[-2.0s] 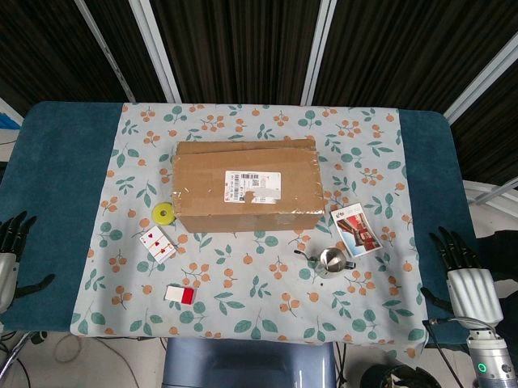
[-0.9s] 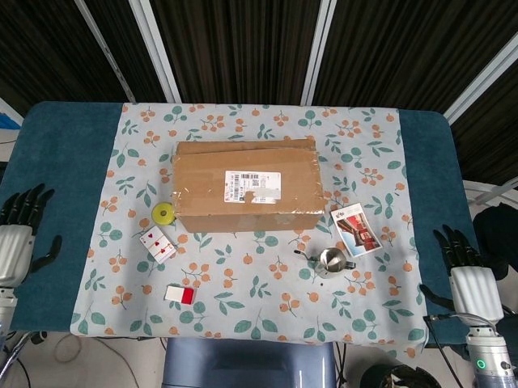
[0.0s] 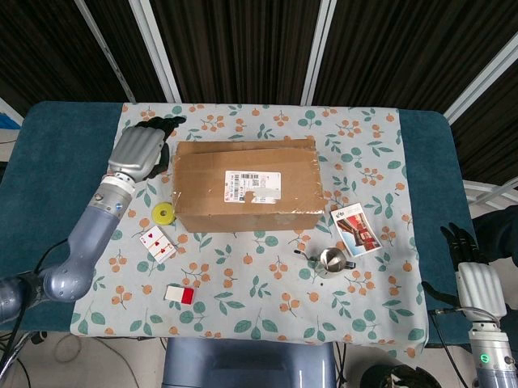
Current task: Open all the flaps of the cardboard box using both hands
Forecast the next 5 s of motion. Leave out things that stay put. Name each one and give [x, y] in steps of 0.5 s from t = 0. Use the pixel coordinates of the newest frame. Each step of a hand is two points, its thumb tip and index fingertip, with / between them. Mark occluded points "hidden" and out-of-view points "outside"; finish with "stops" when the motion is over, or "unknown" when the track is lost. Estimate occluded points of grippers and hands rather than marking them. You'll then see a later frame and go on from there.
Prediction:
brown cardboard box: [248, 185] [248, 185] [248, 185] [248, 185] [248, 186] [248, 192] [248, 200] stops
left robot hand: [165, 145]/[185, 120] [200, 152]/[216, 135] [206, 158]/[219, 147] [210, 154]/[227, 149] [224, 166]/[248, 161] [233, 208]/[262, 200] [228, 224]/[244, 178] [142, 212]/[140, 151] [63, 231]/[41, 178] [55, 232]/[26, 181] [54, 231]/[25, 180]
right robot hand: [422, 282]/[441, 227] [422, 282]/[442, 227] [422, 282]/[442, 227] [421, 282]/[441, 227] [421, 282]/[441, 227] [421, 283]/[442, 228] [421, 283]/[442, 228] [417, 275]/[436, 219] [384, 248]/[393, 189] [335, 220]/[334, 161] [316, 210]/[315, 156]

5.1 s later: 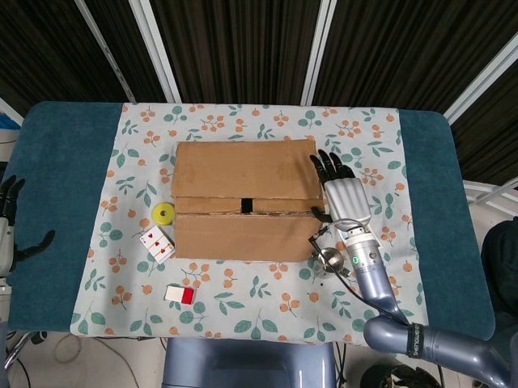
brown cardboard box: [248, 200] [248, 200] [248, 200] [247, 192] [247, 181] [248, 198] stops
left robot hand: [53, 230]/[24, 179] [54, 230]/[25, 179] [56, 230]/[27, 178] [58, 230]/[29, 179] [56, 230]/[27, 179] [60, 232]/[31, 180] [63, 235]/[36, 181] [78, 235]/[60, 179] [107, 214]/[109, 170] [163, 179]/[183, 160] [230, 169]/[248, 160]
right robot hand: [312, 208]/[311, 155] [305, 200]/[303, 146] [291, 178]/[291, 117] [281, 124]/[292, 65] [283, 102]/[297, 42] [282, 113]/[295, 51] [322, 163]/[335, 99] [403, 220]/[424, 159] [431, 248]/[455, 190] [433, 248]/[460, 193] [436, 247]/[466, 192]

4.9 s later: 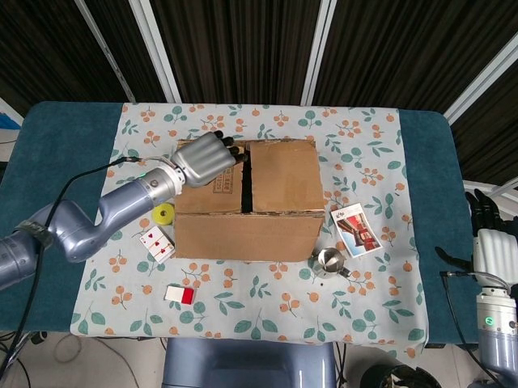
brown cardboard box: [248, 200] [248, 200] [248, 200] [243, 201] [240, 203] [240, 201] [242, 201] [241, 203] [238, 205] [232, 204] [231, 205]
left robot hand: [227, 167]/[245, 158] [245, 177]/[264, 172] [250, 186]/[269, 184] [245, 190]/[257, 189] [236, 186]/[248, 185] [226, 179]/[241, 177] [214, 176]/[230, 171] [198, 176]/[217, 171] [177, 181]/[197, 173] [145, 187]/[166, 177] [107, 205]/[128, 193]

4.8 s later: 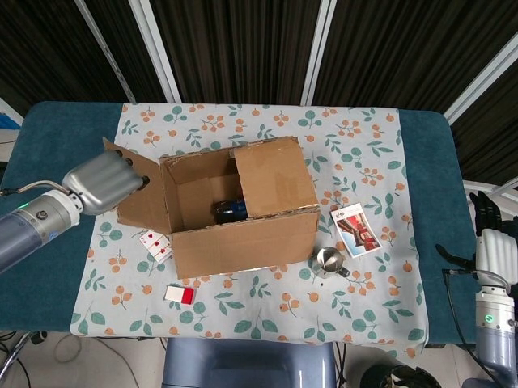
left robot hand: [124, 192]/[146, 181] [88, 220]/[107, 208] [70, 221]/[66, 184] [50, 222]/[26, 168] [42, 221]/[13, 170] [44, 221]/[13, 170] stops
right robot hand: [436, 245]/[470, 193] [437, 246]/[472, 192] [427, 239]/[459, 184] [403, 225]/[428, 165] [326, 192]/[313, 158] [250, 199]/[231, 188] [231, 205]/[213, 199] [230, 207]/[214, 203] [237, 206]/[222, 204] [239, 210]/[225, 205] [241, 205]/[230, 198]

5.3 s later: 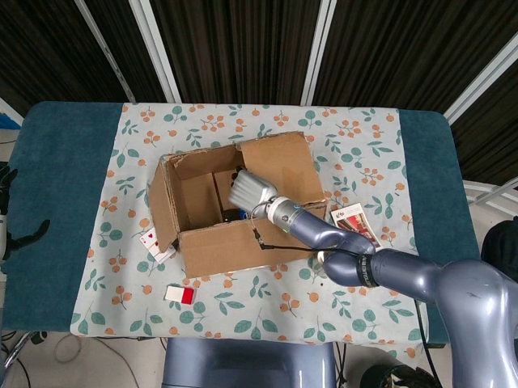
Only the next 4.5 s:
brown cardboard box: [239, 204] [243, 199] [244, 197] [247, 191] [251, 187] [254, 184] [257, 180] [260, 179] [270, 178] [264, 180]
right robot hand: [244, 198]/[235, 191] [253, 188]/[247, 175] [262, 175]/[258, 157] [280, 156]/[279, 134] [296, 143]/[297, 120] [314, 135]/[317, 110] [329, 129]/[333, 104] [339, 126]/[346, 98] [348, 125]/[355, 106] [356, 128]/[365, 110]

